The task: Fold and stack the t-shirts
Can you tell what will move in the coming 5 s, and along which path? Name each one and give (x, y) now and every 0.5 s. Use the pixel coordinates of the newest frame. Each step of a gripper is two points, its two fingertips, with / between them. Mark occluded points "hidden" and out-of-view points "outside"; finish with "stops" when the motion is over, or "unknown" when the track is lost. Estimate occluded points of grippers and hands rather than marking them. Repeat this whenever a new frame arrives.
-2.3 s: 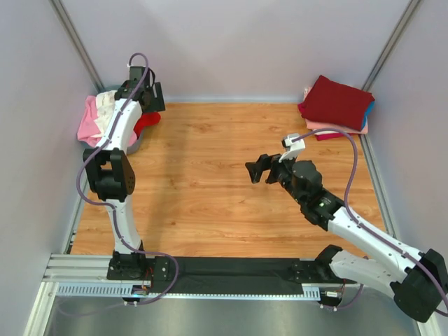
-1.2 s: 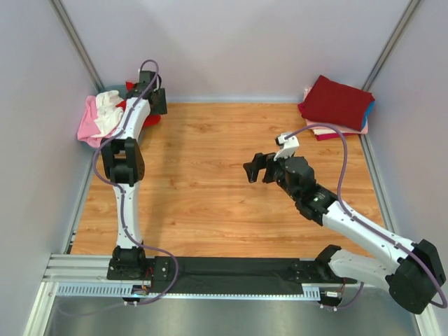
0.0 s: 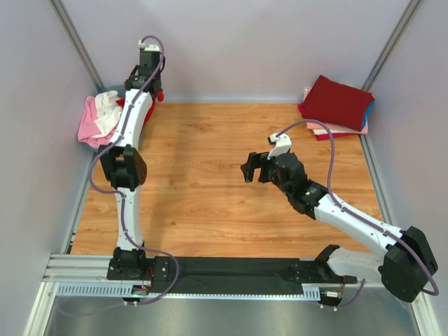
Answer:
bright red t-shirt: (141, 106) (204, 118) (238, 160) (243, 164) (245, 164) (245, 163) (245, 164) (244, 165) (243, 165) (237, 161) (230, 155)
white t-shirt: (113, 112) (128, 113) stops
robot's left gripper: (149, 87)/(149, 87) (181, 78)/(188, 79) (173, 163)/(196, 166) (204, 198)/(221, 205) (216, 200)/(229, 207) (213, 196)/(213, 196) (178, 191)/(178, 191) (176, 202)/(176, 202) (174, 195)/(174, 195) stops
robot's right gripper: (242, 166)/(264, 162) (259, 157)/(284, 157) (269, 151)/(294, 154) (282, 167)/(304, 175) (280, 180)/(302, 188) (284, 183)/(306, 192) (262, 131)/(283, 138) (268, 165)/(289, 170) (280, 200)/(297, 208) (284, 184)/(284, 184) (242, 162)/(264, 160)

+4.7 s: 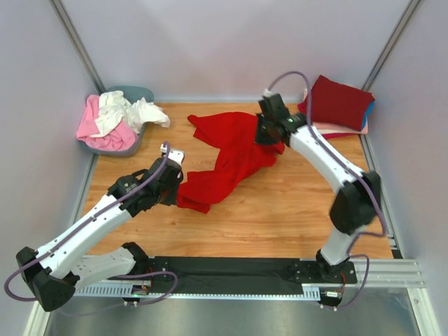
bright red t-shirt: (230, 155) (230, 155) (230, 155) (230, 155) (230, 155) (230, 155) (244, 157) (253, 196) (245, 192) (253, 177) (255, 175)
robot's left gripper: (173, 195)/(173, 195) (173, 195)/(173, 195) (173, 195)/(173, 195) (173, 195)/(173, 195) (172, 195)/(172, 195) (172, 192)/(172, 192) (159, 142)/(159, 142) (116, 164)/(116, 164) (171, 94)/(171, 94) (157, 149)/(174, 147) (175, 161)/(189, 160)
robot's right gripper: (257, 143)/(258, 143) (252, 161)/(274, 161) (242, 155)/(255, 156) (240, 154)/(252, 155) (247, 157)/(247, 157) (259, 136)/(259, 136) (347, 126)/(347, 126) (404, 142)/(404, 142) (300, 57)/(300, 57) (251, 140)/(272, 141) (260, 121)/(283, 122)

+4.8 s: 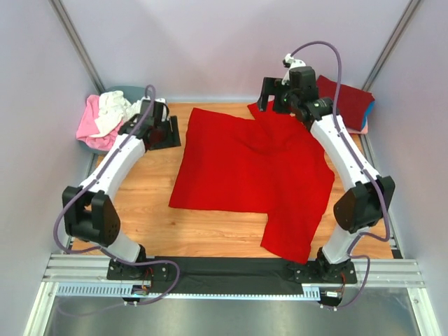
robot's left gripper: (165, 146)/(180, 144) (187, 173)/(198, 172) (187, 185)/(195, 184) (183, 209)/(192, 208) (170, 191)/(183, 190) (175, 216)/(189, 218) (165, 235)/(178, 233) (171, 234)/(174, 234) (175, 230)/(175, 230) (177, 230)/(177, 230) (179, 228)/(179, 228)
robot's right gripper: (259, 104)/(283, 106) (256, 129)/(278, 130) (255, 139)/(275, 139) (245, 134)/(264, 139) (256, 128)/(275, 135) (288, 162)/(313, 170) (270, 206)/(294, 211) (287, 211)/(310, 223) (299, 220)/(318, 236) (290, 245)/(310, 256) (292, 251)/(299, 256)

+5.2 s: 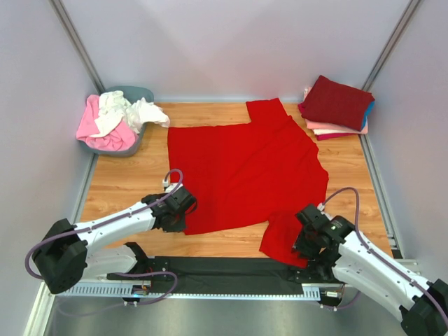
bright red t-shirt: (249, 180) (249, 180) (247, 176) (246, 169) (245, 161) (245, 158) stops
robot's left gripper: (179, 228)/(179, 228) (179, 228)/(179, 228) (179, 222)/(179, 222) (176, 203)/(176, 203) (173, 186)/(173, 186) (170, 183)/(170, 183) (172, 181)/(172, 181) (174, 177)/(174, 177) (165, 191)/(185, 185) (167, 206)/(182, 200) (169, 201)/(179, 197)
robot's right gripper: (293, 253)/(298, 256) (298, 252)/(298, 252) (296, 230)/(296, 230) (291, 199)/(291, 199) (287, 164)/(287, 164) (287, 146)/(287, 146) (284, 138)/(284, 138) (282, 134)/(282, 135) (290, 134)/(311, 142) (309, 175)/(326, 190) (316, 179)/(326, 192)

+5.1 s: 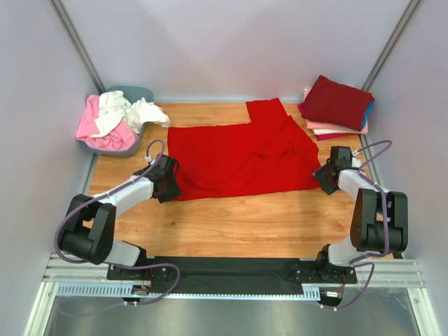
bright red t-shirt: (245, 156) (244, 161) (243, 167) (242, 172) stops
robot's left gripper: (170, 199)/(177, 196) (166, 195)/(166, 195) (157, 207)/(161, 206) (156, 196)/(170, 191) (166, 202)/(178, 199) (168, 200)/(180, 197) (169, 200)/(180, 197) (169, 200)/(180, 197) (169, 199)/(180, 197) (169, 200)/(180, 197) (160, 191)/(177, 187)
robot's right gripper: (316, 179)/(322, 187) (319, 183)/(319, 183) (316, 206)/(317, 208) (287, 182)/(299, 187) (262, 175)/(262, 175) (259, 168)/(259, 168) (264, 140)/(268, 139) (274, 168)/(277, 168) (269, 175)/(272, 175) (270, 146)/(274, 146) (269, 112)/(286, 116)

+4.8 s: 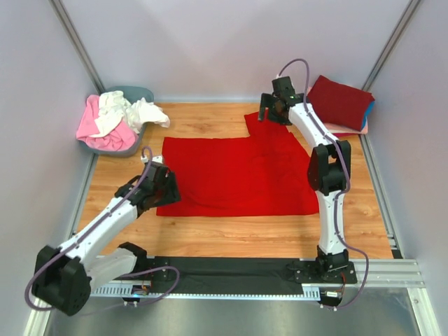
robot's left gripper: (166, 200)/(180, 196) (146, 189)/(165, 187) (139, 194)/(158, 192) (136, 194)/(154, 191) (135, 194)/(152, 191) (156, 177)/(172, 174) (168, 131)/(181, 127) (164, 141)/(176, 138) (163, 139)/(175, 136) (169, 139)/(169, 139) (167, 144)/(167, 144)
robot's right gripper: (263, 120)/(282, 123) (270, 112)/(286, 118) (269, 105)/(282, 113) (268, 110)/(272, 113) (263, 115)/(263, 115) (267, 109)/(267, 109) (269, 105)/(269, 105) (267, 113)/(267, 113) (265, 125)/(265, 125) (265, 127)/(265, 127) (270, 124)/(270, 124)

